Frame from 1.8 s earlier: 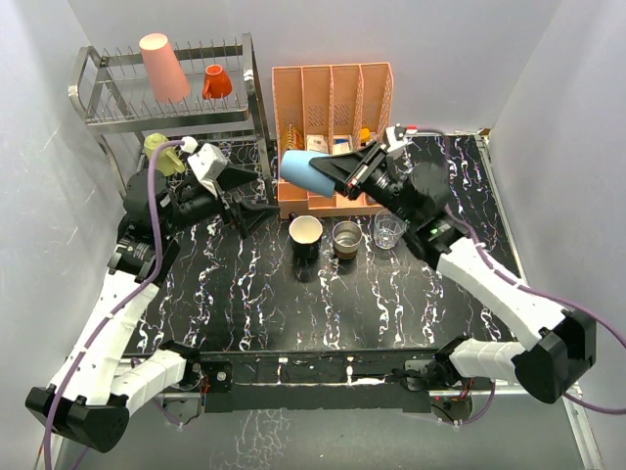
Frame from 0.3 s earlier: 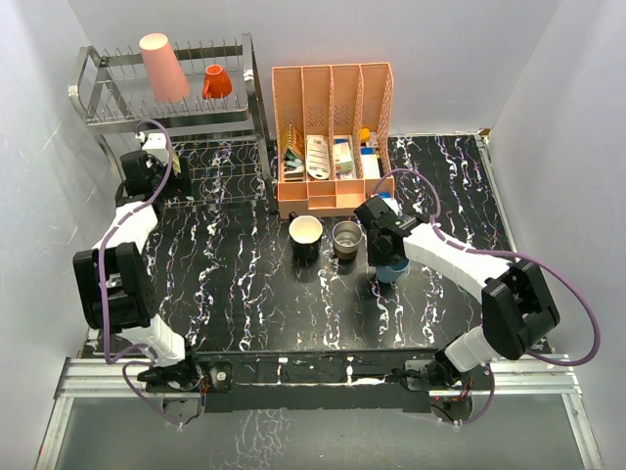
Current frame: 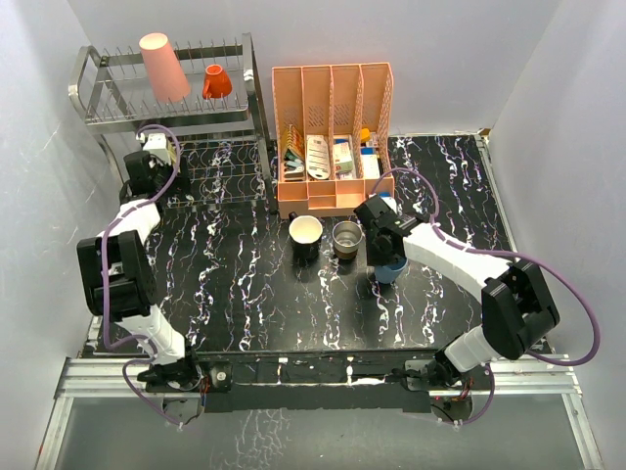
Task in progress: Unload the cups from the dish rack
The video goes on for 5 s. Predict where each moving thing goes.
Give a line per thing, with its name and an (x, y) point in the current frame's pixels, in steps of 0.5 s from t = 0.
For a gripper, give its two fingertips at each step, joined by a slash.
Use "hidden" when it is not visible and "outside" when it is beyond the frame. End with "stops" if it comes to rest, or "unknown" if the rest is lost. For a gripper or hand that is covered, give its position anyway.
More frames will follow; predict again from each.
yellow-green mug: (163, 155) (161, 154) (160, 151) (159, 150) (159, 150) (163, 150) (168, 155) (170, 165) (184, 170) (199, 174) (213, 178)
robot's left gripper: (157, 181)/(188, 180) (161, 176)/(192, 174) (168, 164)/(196, 161) (174, 163)/(197, 159) (180, 162)/(195, 158) (186, 160)/(190, 159) (192, 173)/(196, 173) (198, 192)/(201, 192) (205, 184)/(208, 185) (213, 178)/(216, 178) (222, 170)/(223, 168)
robot's right gripper: (374, 263)/(382, 263) (363, 240)/(380, 240) (343, 235)/(358, 234) (339, 239)/(349, 236) (336, 238)/(344, 236) (334, 240)/(340, 239) (334, 241)/(337, 240) (336, 244)/(340, 243) (338, 242)/(341, 241) (339, 242)/(341, 242) (330, 239)/(333, 238)

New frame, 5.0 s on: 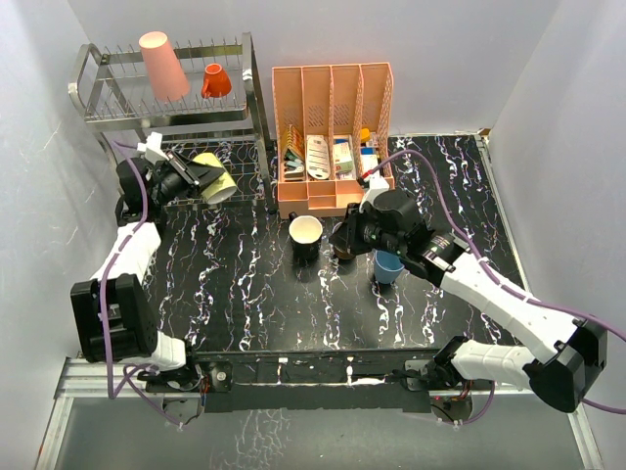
yellow-green mug: (214, 178) (219, 170) (226, 172) (231, 176) (231, 175) (264, 220) (320, 272) (346, 279) stops
robot's left gripper: (222, 170)/(223, 168) (229, 161)/(230, 160) (237, 161)/(238, 159) (240, 168)/(241, 166) (239, 170)/(240, 168) (222, 184)/(242, 175) (194, 204)/(227, 208) (192, 212)/(225, 217) (193, 211)/(226, 216) (188, 196)/(221, 198) (181, 160)/(216, 164)
robot's right gripper: (329, 238)/(332, 238) (288, 220)/(306, 214) (250, 218)/(273, 195) (239, 190)/(262, 172) (243, 176)/(249, 171) (269, 202)/(273, 199) (336, 277)/(340, 274) (366, 277)/(370, 275) (363, 282)/(367, 280) (360, 280)/(364, 278) (354, 266)/(371, 261)

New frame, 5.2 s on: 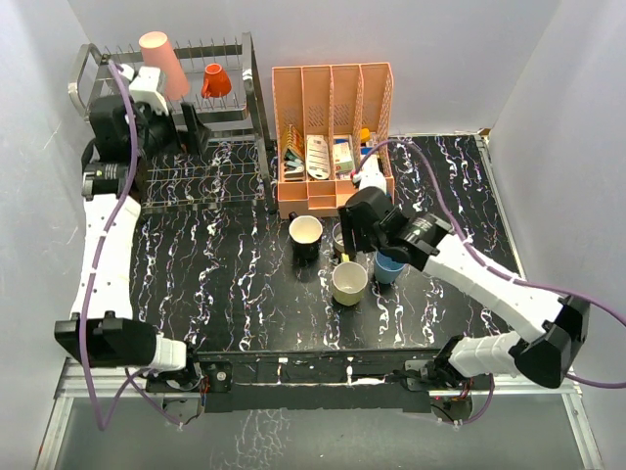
small orange mug: (216, 80) (216, 80) (216, 80) (216, 80) (218, 80) (223, 81) (225, 82) (226, 83) (227, 87) (228, 92) (228, 92)
metal dish rack: (172, 123) (172, 123) (172, 123) (172, 123) (172, 123) (173, 123) (174, 124) (174, 126) (174, 130) (173, 136) (173, 136)
robot's left gripper: (173, 125)/(210, 130) (180, 53)/(212, 55) (197, 67)/(225, 68) (198, 72)/(224, 75) (200, 72)/(226, 76) (211, 74)/(227, 77) (215, 86)/(224, 89) (214, 86)/(226, 89) (217, 94)/(218, 94) (213, 94)/(220, 97) (209, 75)/(237, 84)
robot's right gripper: (348, 239)/(373, 234) (343, 221)/(378, 216) (341, 222)/(376, 217) (342, 223)/(376, 218) (345, 227)/(379, 222) (345, 227)/(378, 223) (343, 227)/(376, 223) (344, 232)/(376, 228) (343, 232)/(375, 229) (344, 234)/(376, 230) (345, 239)/(376, 236)

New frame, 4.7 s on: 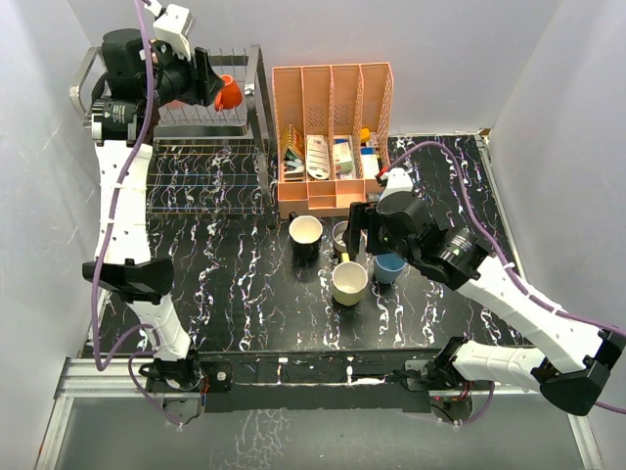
small orange mug: (228, 92) (228, 92) (228, 92) (228, 87) (226, 84) (215, 60) (202, 67) (233, 156) (244, 184) (246, 190) (244, 193)
robot's left gripper: (206, 76)/(223, 82) (215, 81)/(243, 89) (218, 80)/(246, 88) (220, 91)/(247, 97) (224, 90)/(246, 94) (216, 62)/(240, 67) (198, 59)/(226, 70) (243, 156)/(257, 175) (257, 183)/(266, 204) stops
robot's right gripper: (344, 235)/(375, 232) (344, 239)/(376, 236) (345, 239)/(377, 236) (345, 239)/(377, 235) (347, 239)/(378, 236) (345, 236)/(376, 233) (324, 219)/(355, 215) (314, 188)/(333, 194) (295, 185)/(293, 202) (263, 177)/(255, 195) (246, 181)/(241, 189)

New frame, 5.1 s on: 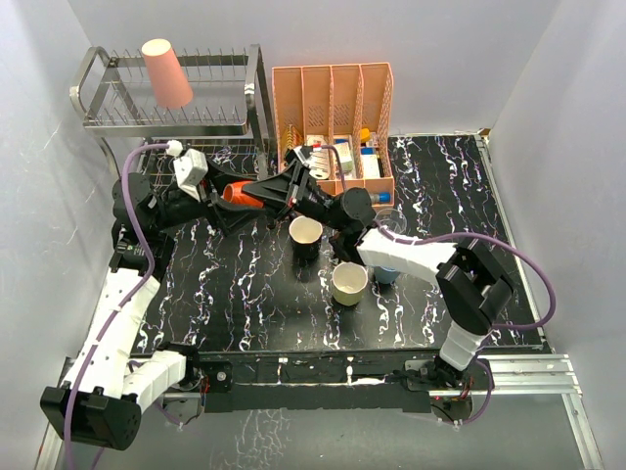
small orange mug: (244, 194) (288, 200) (303, 244) (304, 278) (310, 277) stops
tall pink cup: (167, 74) (167, 74) (167, 74) (167, 74) (167, 74) (167, 74) (167, 74) (169, 73) (175, 69) (175, 66) (171, 50)
robot's left gripper: (258, 184)/(267, 207) (245, 195)/(263, 224) (192, 179)/(218, 189) (155, 133)/(191, 139) (140, 103)/(177, 104) (131, 83)/(170, 83) (144, 82)/(179, 81) (154, 72)/(188, 72) (163, 73)/(193, 72) (166, 69)/(192, 68) (168, 44)/(194, 53)
robot's right gripper: (242, 186)/(240, 189) (277, 191)/(277, 193) (290, 247)/(293, 247) (290, 286)/(293, 284) (298, 287)/(301, 286) (300, 287)/(304, 285) (297, 287)/(306, 282) (287, 281)/(305, 269) (274, 262)/(296, 251) (263, 244)/(288, 234) (284, 164)/(305, 170)

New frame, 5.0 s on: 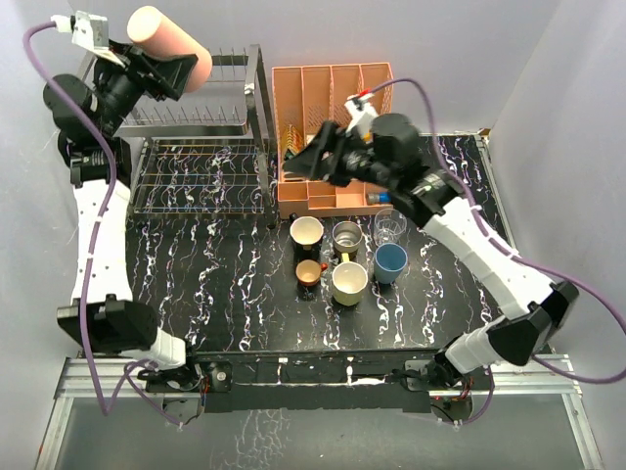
tall pink cup: (170, 49) (233, 105) (236, 136) (233, 147) (298, 163) (295, 227) (278, 260) (273, 264) stops
robot's left gripper: (167, 44)/(193, 53) (241, 96)/(254, 119) (244, 122)/(253, 152) (242, 130)/(254, 162) (234, 161)/(256, 195) (189, 210)/(220, 223) (173, 231)/(204, 234) (176, 232)/(207, 235) (178, 232)/(208, 234) (173, 228)/(204, 228) (177, 233)/(207, 235)
robot's right gripper: (283, 166)/(303, 171) (308, 123)/(302, 143) (269, 123)/(254, 143) (241, 133)/(236, 137) (295, 147)/(295, 150) (289, 228)/(292, 228) (256, 276)/(259, 274) (260, 277)/(263, 274) (256, 276)/(267, 267) (253, 254)/(283, 232) (387, 204)/(425, 209)

